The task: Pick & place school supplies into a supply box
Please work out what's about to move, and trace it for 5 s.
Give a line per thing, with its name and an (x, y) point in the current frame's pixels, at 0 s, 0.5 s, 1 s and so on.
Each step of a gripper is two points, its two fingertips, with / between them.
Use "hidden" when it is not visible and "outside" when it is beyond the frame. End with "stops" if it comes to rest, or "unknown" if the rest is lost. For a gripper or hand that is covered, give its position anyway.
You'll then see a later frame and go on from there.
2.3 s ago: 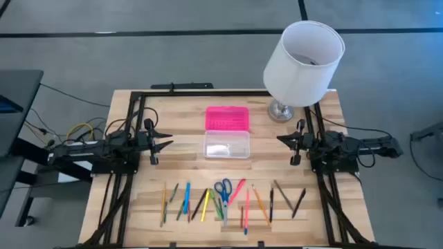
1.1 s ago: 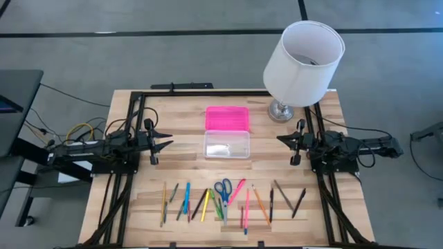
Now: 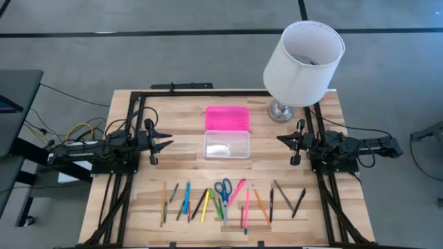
robot's left gripper: (173, 136)/(174, 141) (173, 136)/(174, 140) (174, 145)/(173, 149) (165, 144)/(163, 149) (183, 143)/(183, 149) (205, 162)/(203, 166) (197, 151)/(196, 156) (197, 147)/(196, 152) stops
robot's right gripper: (276, 137)/(276, 137) (276, 137)/(276, 137) (276, 140)/(276, 140) (291, 139)/(291, 139) (278, 136)/(278, 136) (255, 148)/(255, 148) (268, 162)/(268, 162) (276, 182)/(276, 182) (283, 193)/(285, 191) stops

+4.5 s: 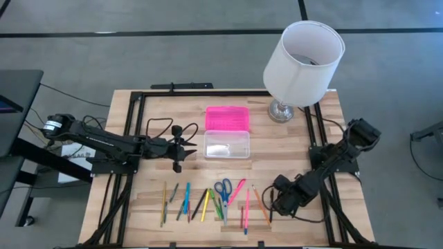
robot's right gripper: (283, 198)/(287, 195) (283, 196)/(285, 193) (283, 190)/(283, 189) (278, 181)/(278, 180) (273, 171)/(273, 170) (270, 168)/(270, 168) (250, 157)/(250, 157) (233, 138)/(233, 138) (232, 139)/(232, 139) (230, 139)/(230, 139) (229, 138)/(230, 135)

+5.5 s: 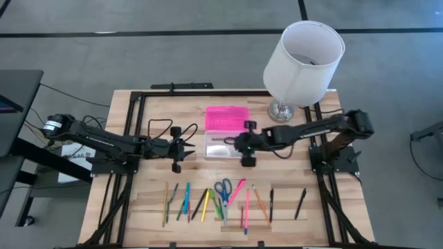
yellow wooden pencil: (165, 204) (165, 204) (165, 204) (165, 204) (165, 204) (165, 204) (165, 204) (164, 203) (163, 198) hidden (160, 176)
robot's left gripper: (196, 146)/(196, 150) (196, 152)/(196, 157) (197, 154)/(196, 158) (190, 168)/(190, 172) (181, 184)/(181, 187) (175, 197)/(176, 201) (163, 199)/(164, 203) (165, 196)/(167, 200) (168, 192)/(170, 195) (165, 182)/(167, 186) (167, 171)/(167, 171)
robot's right gripper: (238, 146)/(239, 142) (262, 164)/(262, 160) (273, 172)/(273, 169) (270, 177)/(270, 173) (270, 172)/(270, 168) (264, 165)/(264, 162) stops

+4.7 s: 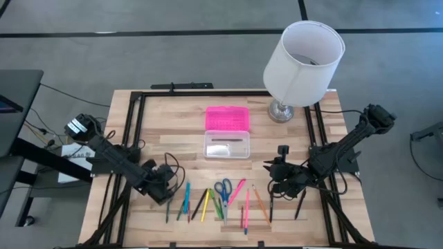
yellow wooden pencil: hidden (160, 176) (160, 176) hidden hidden hidden (168, 187) hidden hidden hidden hidden
short grey-blue pen: (174, 193) (174, 193) (174, 193) (174, 193) (174, 193) (175, 193) (182, 192) stops
robot's left gripper: (165, 179)/(167, 181) (168, 167)/(168, 167) (158, 173)/(158, 173) (148, 187)/(148, 188) (150, 197)/(150, 197) (159, 197)/(159, 198) (172, 196)/(172, 196) (170, 191)/(170, 191) (172, 193)/(172, 194) (176, 190)/(176, 190) (171, 182)/(171, 183)

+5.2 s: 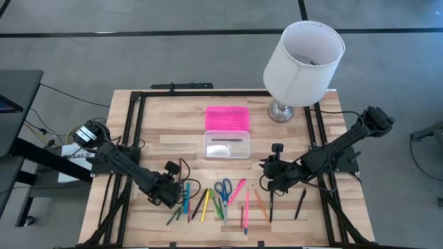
short grey-blue pen: (183, 193) hidden hidden (188, 201) stops
robot's left gripper: (171, 182)/(170, 183) (176, 187)/(176, 187) (193, 186)/(192, 187) (196, 186)/(196, 187) (204, 185)/(203, 187) (207, 177)/(207, 179) (198, 169)/(197, 171) (177, 165)/(177, 167) (172, 166)/(171, 168) (179, 180)/(179, 181) (179, 182)/(178, 184)

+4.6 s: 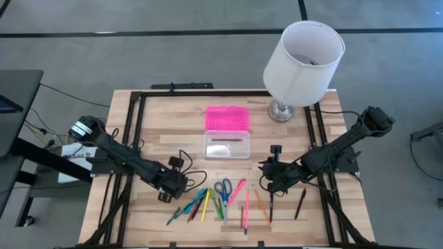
robot's left gripper: (180, 180)/(179, 182) (179, 181)/(178, 183) (179, 179)/(177, 185) (179, 177)/(177, 182) (180, 175)/(180, 177) (181, 174)/(181, 176) (183, 174)/(184, 175) (184, 174)/(184, 174) (193, 172)/(193, 172) (213, 150)/(213, 150) (228, 133)/(228, 134)

